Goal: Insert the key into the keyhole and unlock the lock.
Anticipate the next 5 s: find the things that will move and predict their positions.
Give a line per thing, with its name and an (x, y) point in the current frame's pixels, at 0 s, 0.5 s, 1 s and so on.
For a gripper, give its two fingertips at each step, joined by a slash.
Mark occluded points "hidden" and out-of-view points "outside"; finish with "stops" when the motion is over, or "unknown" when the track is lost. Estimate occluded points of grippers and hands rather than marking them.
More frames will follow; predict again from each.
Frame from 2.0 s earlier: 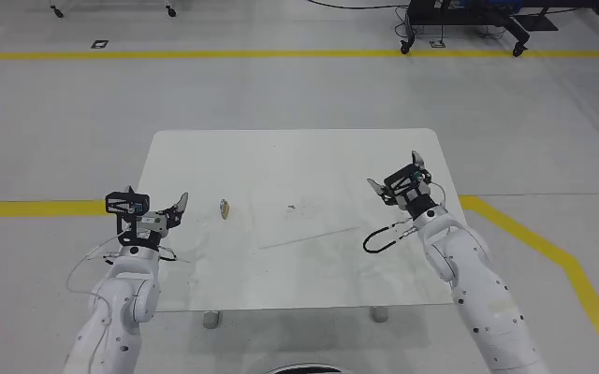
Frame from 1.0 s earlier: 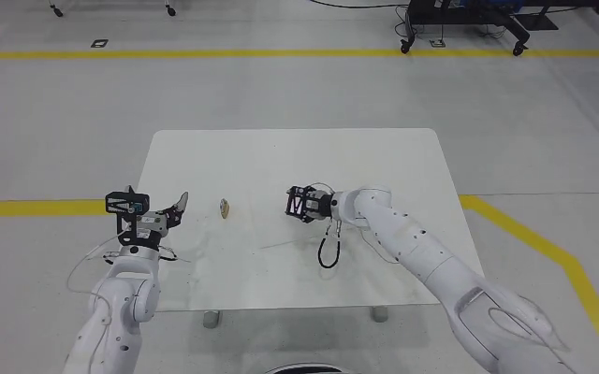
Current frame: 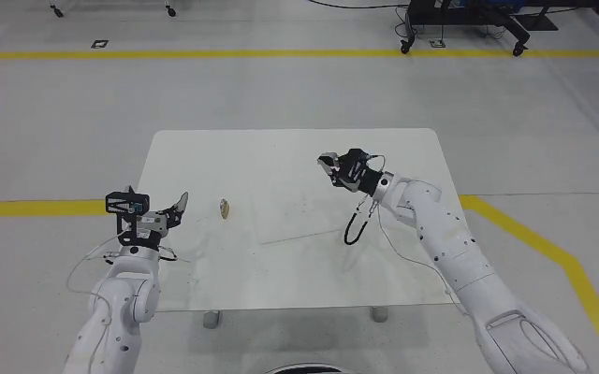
small silver key: (319, 162) (332, 162) (316, 165) (299, 170) (295, 170) (293, 166) (292, 165) (292, 165) (293, 168) (302, 159) (306, 157)
robot's left gripper: (131, 189)/(192, 196) (131, 189)/(192, 196) (204, 169)/(230, 170) (267, 172)/(246, 153) (286, 173)/(287, 173) (290, 165)/(291, 165) (290, 165)/(290, 165) (286, 161)/(286, 161) (288, 163)/(289, 163) (266, 156)/(277, 161) (210, 167)/(237, 206)
robot's right gripper: (316, 160)/(317, 160) (334, 155)/(334, 155) (318, 163)/(318, 163) (308, 164)/(308, 164) (300, 164)/(300, 164) (295, 164)/(295, 164) (298, 161)/(298, 161) (299, 164)/(299, 163) (297, 170)/(297, 170) (309, 161)/(309, 161) (314, 158)/(314, 158)

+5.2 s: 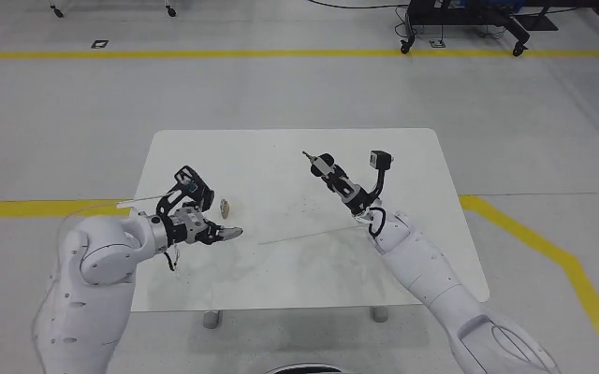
small silver key: (307, 156) (307, 156) (307, 156) (307, 156) (307, 156) (307, 156) (307, 156) (303, 157) (286, 164) (276, 166) (291, 152)
brass padlock: (225, 209) (225, 209) (226, 208) (227, 208) (236, 197) (247, 184) (256, 173) (258, 165) (272, 150) (282, 147) (290, 148)
robot's left gripper: (212, 197)/(243, 236) (202, 202)/(238, 231) (215, 203)/(235, 217) (228, 204)/(231, 205) (237, 191)/(238, 192) (252, 171)/(252, 171) (254, 169)/(254, 168) (252, 156)/(252, 156) (269, 145)/(269, 144) (280, 144)/(280, 144) (288, 148)/(288, 147)
robot's right gripper: (314, 158)/(314, 158) (314, 158)/(314, 158) (314, 158)/(314, 158) (314, 158)/(314, 158) (314, 158)/(314, 158) (314, 158)/(314, 158) (314, 158)/(314, 158) (314, 158)/(314, 158) (289, 171)/(289, 171) (280, 168)/(280, 168) (295, 151)/(295, 151)

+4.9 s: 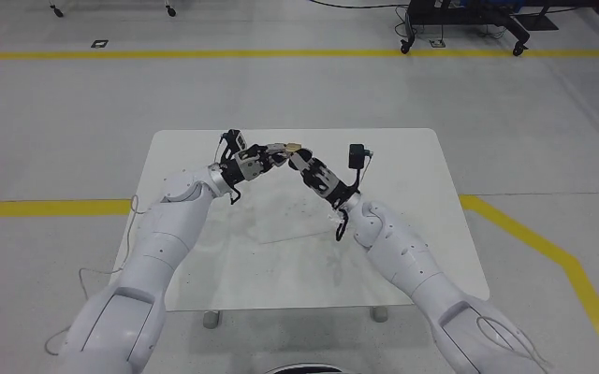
small silver key: (288, 155) (306, 141) (312, 133) (304, 135) (306, 141) (307, 146) (307, 151) (304, 154) stops
robot's left gripper: (286, 147)/(286, 146) (290, 152)/(289, 151) (290, 149)/(290, 149) (295, 154)/(295, 154) (287, 145)/(287, 144) (285, 146)/(285, 146) (288, 138)/(288, 137) (292, 136)/(292, 136) stops
robot's right gripper: (291, 154)/(291, 153) (306, 146)/(306, 146) (320, 138)/(320, 137) (307, 137)/(307, 137) (319, 133)/(319, 132) (325, 135)/(325, 135) (306, 165)/(306, 165) (308, 162)/(308, 162) (307, 159)/(307, 159) stops

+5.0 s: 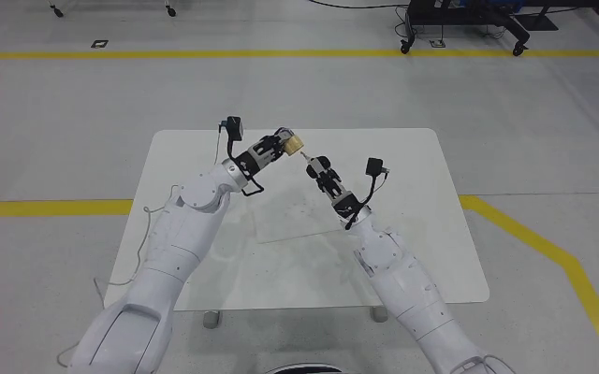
robot's right gripper: (311, 158)/(311, 158) (309, 157)/(309, 158) (307, 158)/(307, 158) (305, 161)/(305, 161) (306, 161)/(306, 161) (302, 160)/(302, 160) (304, 158)/(304, 158) (313, 152)/(314, 160) (321, 151)/(304, 169) (306, 155)/(300, 165) (305, 153)/(301, 161)

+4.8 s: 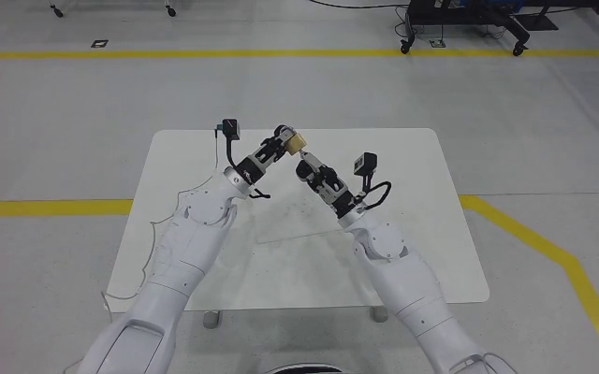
small silver key: (302, 152) (306, 152) (308, 151) (308, 153) (303, 156) (304, 158) (305, 159) (306, 160) (309, 161) (314, 158) (319, 158)
brass padlock: (293, 141) (298, 142) (299, 142) (300, 144) (296, 145) (296, 148) (297, 150) (299, 151) (302, 151) stops
robot's left gripper: (294, 130)/(294, 130) (299, 131)/(299, 131) (301, 132)/(301, 132) (303, 134)/(303, 134) (295, 132)/(295, 132) (298, 138)/(298, 138) (299, 137)/(299, 137) (304, 142)/(304, 141) (306, 142)/(306, 142) (303, 140)/(303, 140) (299, 144)/(299, 144)
robot's right gripper: (306, 152)/(300, 162) (306, 152)/(303, 157) (308, 153)/(308, 153) (306, 154)/(305, 155) (308, 155)/(304, 160) (306, 160)/(306, 160) (306, 158)/(306, 159) (305, 159)/(302, 163) (308, 160)/(307, 160) (317, 156)/(316, 157) (319, 155)/(318, 155)

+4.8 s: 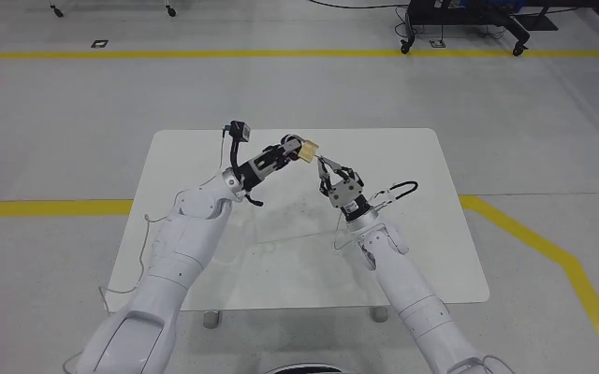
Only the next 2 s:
small silver key: (317, 157) (321, 161) (319, 183) (308, 217) (303, 223)
brass padlock: (305, 149) (309, 152) (312, 173) (311, 205) (309, 213)
robot's left gripper: (300, 141)/(300, 141) (302, 147)/(302, 147) (312, 164)/(312, 164) (308, 201)/(308, 201) (288, 184)/(310, 188)
robot's right gripper: (320, 155)/(320, 155) (333, 148)/(313, 161) (424, 138)/(363, 162) (448, 138)/(385, 161) (448, 138)/(385, 161)

